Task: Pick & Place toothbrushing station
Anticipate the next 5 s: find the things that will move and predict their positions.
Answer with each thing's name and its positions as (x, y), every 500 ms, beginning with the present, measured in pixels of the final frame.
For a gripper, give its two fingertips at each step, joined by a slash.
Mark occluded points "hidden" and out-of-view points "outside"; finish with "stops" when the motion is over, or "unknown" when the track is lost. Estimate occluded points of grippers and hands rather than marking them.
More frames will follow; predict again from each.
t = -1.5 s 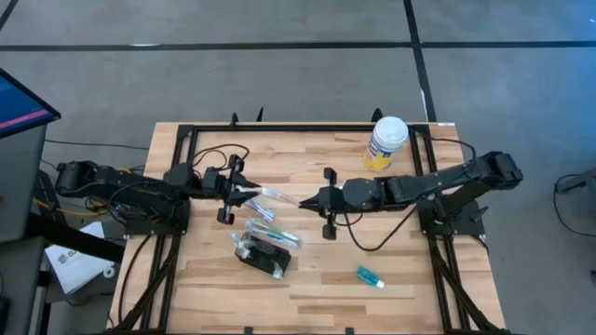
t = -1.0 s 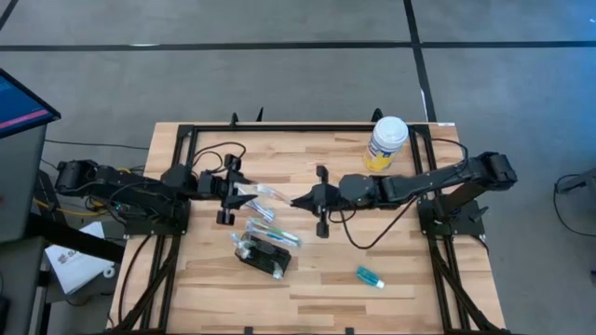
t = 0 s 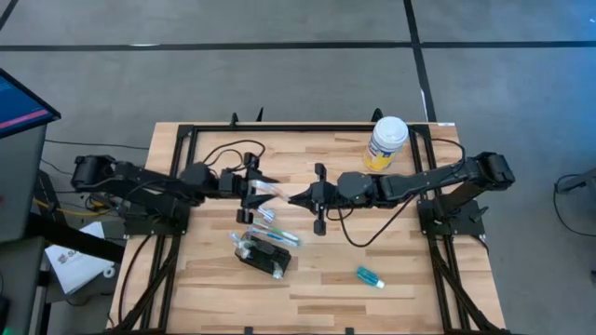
robot's left gripper: (280, 183)/(279, 195) (282, 188)/(281, 195) (281, 198)/(281, 199) (283, 201)/(283, 202) (281, 203)/(281, 204) (282, 201)/(282, 202) stops
robot's right gripper: (288, 201)/(288, 201) (288, 201)/(288, 200) (288, 203)/(288, 200) (289, 207)/(289, 203) (286, 203)/(286, 200) (284, 202)/(284, 198) (283, 199)/(284, 193) (272, 197)/(272, 191) (273, 194)/(274, 187) (273, 199)/(273, 189) (267, 195)/(268, 186)

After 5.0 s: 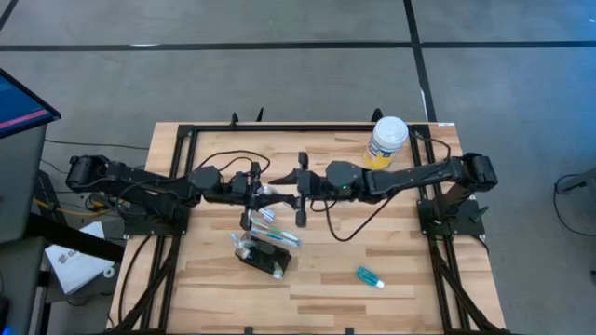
wrapped pink toothbrush: (275, 197) (276, 197) (277, 197) (281, 202) (286, 210) (291, 217) (292, 226) (290, 235) (287, 242) (286, 246) (284, 252)
robot's right gripper: (267, 195)/(268, 186) (268, 193)/(268, 188) (268, 191)/(268, 191) (267, 192)/(267, 192) (273, 191)/(273, 191) (281, 209)/(281, 209) (290, 216)/(290, 216) (283, 229)/(283, 229) (276, 237)/(276, 236) (276, 241)/(276, 241) (276, 245)/(276, 245)

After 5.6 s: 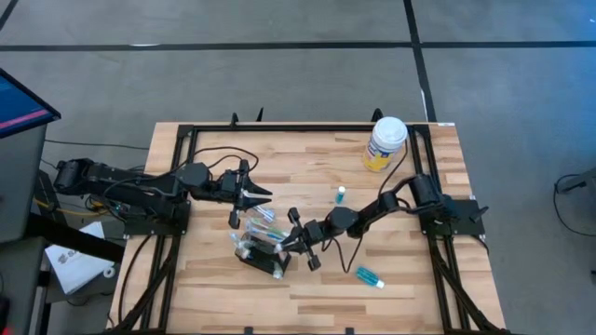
robot's right gripper: (275, 249)/(275, 248) (276, 251)/(276, 251) (276, 254)/(275, 251) (276, 252)/(274, 249) (276, 249)/(274, 246) (280, 249)/(277, 243) (283, 252)/(278, 239) (293, 236)/(291, 227) (298, 227)/(298, 220) (302, 236)/(302, 229) (301, 240)/(301, 233)

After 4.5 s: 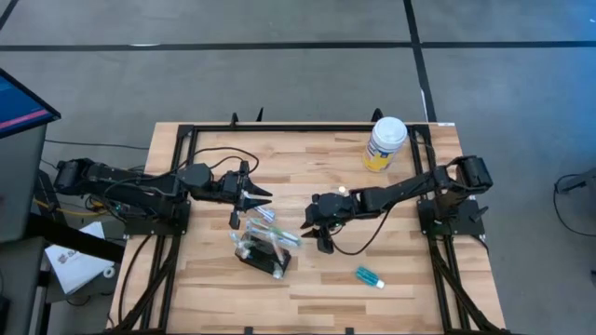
wrapped green toothbrush: (275, 230) (275, 230) (275, 230) (274, 230) (274, 231) (273, 232) (273, 230) (272, 224) (274, 211) (280, 193) (287, 176)
robot's right gripper: (302, 236)/(302, 229) (301, 240)/(301, 233) (300, 238)/(300, 232) (296, 240)/(296, 233) (295, 241)/(295, 235) (291, 241)/(292, 236) (292, 235)/(292, 235) (293, 226)/(293, 225) (294, 220)/(294, 219) (304, 199)/(304, 199) (312, 185)/(313, 184)

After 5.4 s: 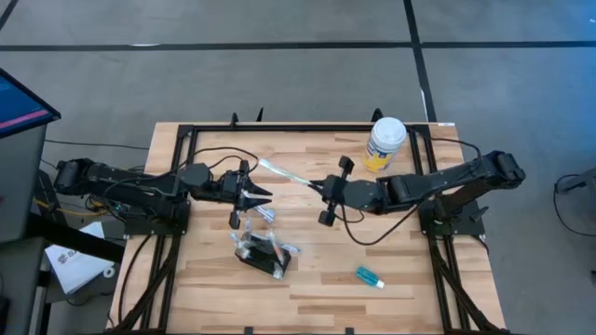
wrapped green toothbrush: (285, 173) (286, 178) (287, 182) (288, 187) (281, 189) stops
robot's left gripper: (272, 196)/(271, 201) (272, 194)/(271, 199) (272, 193)/(271, 198) (269, 187)/(269, 193) (268, 185)/(267, 191) (271, 184)/(270, 193) (275, 179)/(273, 195) (276, 177)/(275, 192) (275, 177)/(274, 191) (285, 182)/(284, 195) (282, 186)/(280, 194)
robot's right gripper: (309, 184)/(309, 184) (301, 190)/(302, 189) (300, 193)/(300, 192) (304, 198)/(304, 197) (296, 198)/(296, 198) stops

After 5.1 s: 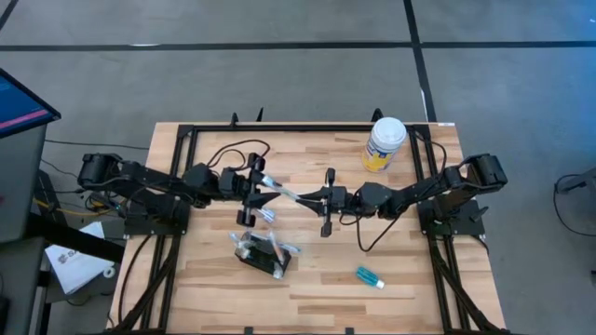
wrapped green toothbrush: (281, 190) (281, 191) (277, 192) (265, 196) (261, 207) (256, 221) (250, 235) (249, 236) (249, 236) (250, 240) (252, 245)
robot's left gripper: (282, 187)/(281, 194) (282, 192)/(282, 192) (279, 193)/(279, 194) (265, 196)/(265, 197) (259, 205)/(259, 205) (255, 219)/(254, 220) (248, 231)/(248, 232) (241, 228)/(241, 229) (244, 231)/(244, 232) (252, 235)/(251, 236) (251, 239)/(249, 241)

